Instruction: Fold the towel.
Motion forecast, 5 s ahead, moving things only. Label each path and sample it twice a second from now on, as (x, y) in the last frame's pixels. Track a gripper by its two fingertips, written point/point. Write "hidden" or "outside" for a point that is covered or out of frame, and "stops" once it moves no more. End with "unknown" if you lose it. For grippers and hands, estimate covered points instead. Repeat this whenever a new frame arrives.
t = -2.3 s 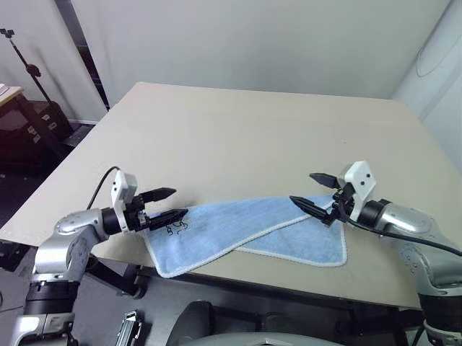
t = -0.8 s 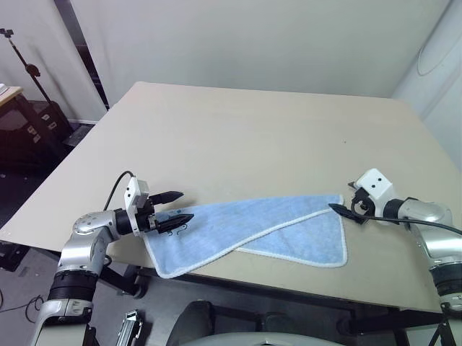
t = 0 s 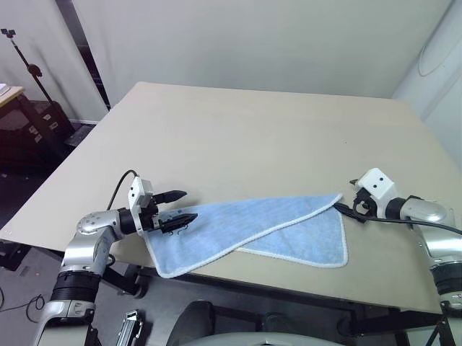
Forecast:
light blue towel: (244, 231) (244, 228) (241, 215) (233, 179) (236, 173) (235, 173) (240, 171) (222, 160) (239, 126) (246, 149) (243, 204)
left gripper: (187, 193)/(198, 215) (185, 193)/(196, 215) (190, 188)/(200, 212) (210, 191)/(219, 218) (217, 218)/(222, 245) (208, 231)/(208, 242) (204, 228)/(205, 232) (151, 141)/(152, 144) (161, 104)/(161, 107) (158, 136)/(159, 139) (149, 210)/(151, 212)
right gripper: (349, 182)/(331, 204) (333, 175)/(323, 189) (319, 151)/(315, 156) (304, 92)/(301, 97) (302, 85)/(300, 90) (304, 89)/(302, 94) (305, 95)/(303, 99) (335, 112)/(334, 116) (347, 107)/(345, 110) (351, 154)/(349, 158) (350, 230)/(347, 234)

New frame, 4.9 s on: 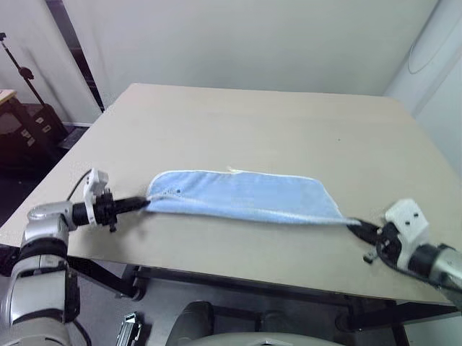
light blue towel: (245, 197) (241, 204) (236, 202) (234, 199) (236, 198) (236, 198) (233, 197) (238, 199) (255, 204) (272, 207) (264, 205)
left gripper: (149, 199)/(150, 202) (148, 195)/(149, 197) (145, 177)/(147, 180) (148, 178)/(149, 181) (142, 173)/(150, 176) (145, 173)/(157, 181) (163, 182)/(172, 197) (168, 182)/(178, 196) (168, 179)/(178, 193) (169, 176)/(179, 190) (172, 173)/(182, 187)
right gripper: (350, 220)/(347, 225) (344, 214)/(341, 219) (331, 194)/(328, 199) (316, 188)/(313, 192) (313, 176)/(311, 179) (320, 186)/(320, 192) (318, 212)/(321, 224) (315, 206)/(320, 220) (340, 215)/(343, 223) (364, 217)/(366, 221) (326, 205)/(328, 209)

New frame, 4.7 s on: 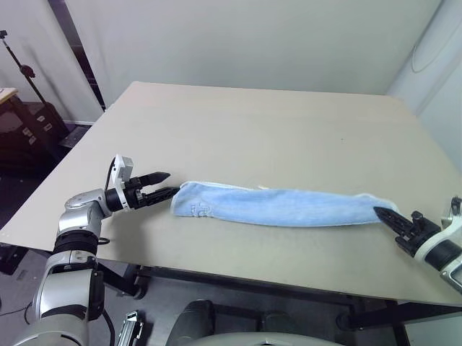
light blue towel: (279, 205) (253, 205) (246, 205) (247, 206) (245, 206) (243, 206) (243, 206) (243, 206) (247, 205) stops
left gripper: (170, 174)/(180, 189) (173, 172)/(183, 186) (178, 172)/(187, 187) (212, 145)/(219, 159) (217, 156)/(224, 171) (223, 167)/(230, 183) (212, 176)/(220, 190) (179, 205)/(182, 209) (183, 205)/(179, 212) (192, 201)/(185, 210) (187, 194)/(185, 198)
right gripper: (373, 207)/(375, 211) (295, 204)/(297, 207) (264, 220)/(266, 223) (289, 182)/(302, 174) (283, 185)/(292, 180) (278, 188)/(282, 187) (272, 193)/(274, 195) (267, 199)/(269, 201) (273, 199)/(274, 202) (279, 199)/(281, 201) (282, 198)/(284, 201)

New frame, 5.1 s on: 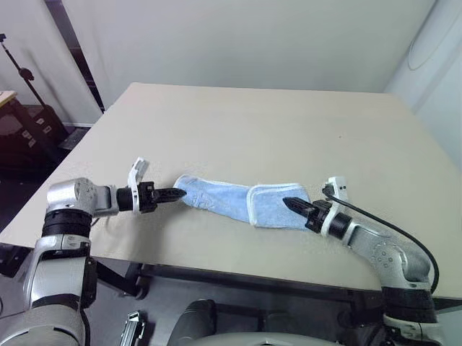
light blue towel: (248, 203) (262, 202) (268, 203) (274, 205) (277, 205) (277, 205) (277, 205) (277, 205) (276, 205) (272, 203) (277, 200)
left gripper: (186, 192)/(185, 195) (218, 177)/(217, 180) (251, 183)/(252, 189) (283, 189)/(288, 198) (291, 179)/(296, 193) (279, 190)/(283, 200) (267, 201)/(270, 208) (247, 192)/(250, 205) (230, 186)/(235, 202) (234, 188)/(240, 205) (236, 189)/(243, 206)
right gripper: (282, 198)/(284, 201) (296, 190)/(298, 192) (315, 188)/(316, 191) (334, 186)/(335, 190) (334, 178)/(336, 182) (310, 186)/(314, 187) (286, 193)/(292, 191) (289, 196)/(297, 195) (298, 206)/(303, 209) (288, 208)/(292, 211) (289, 205)/(292, 208)

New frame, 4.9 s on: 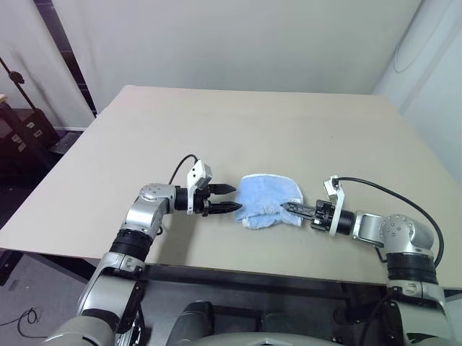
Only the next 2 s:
light blue towel: (268, 200) (314, 201) (360, 201) (386, 202) (380, 199)
left gripper: (236, 189)/(243, 206) (238, 187)/(244, 204) (240, 186)/(245, 203) (239, 184)/(244, 199) (233, 177)/(240, 192)
right gripper: (280, 205)/(284, 208) (323, 204)/(325, 208) (365, 203)/(365, 207) (389, 202)/(394, 208) (379, 204)/(409, 213)

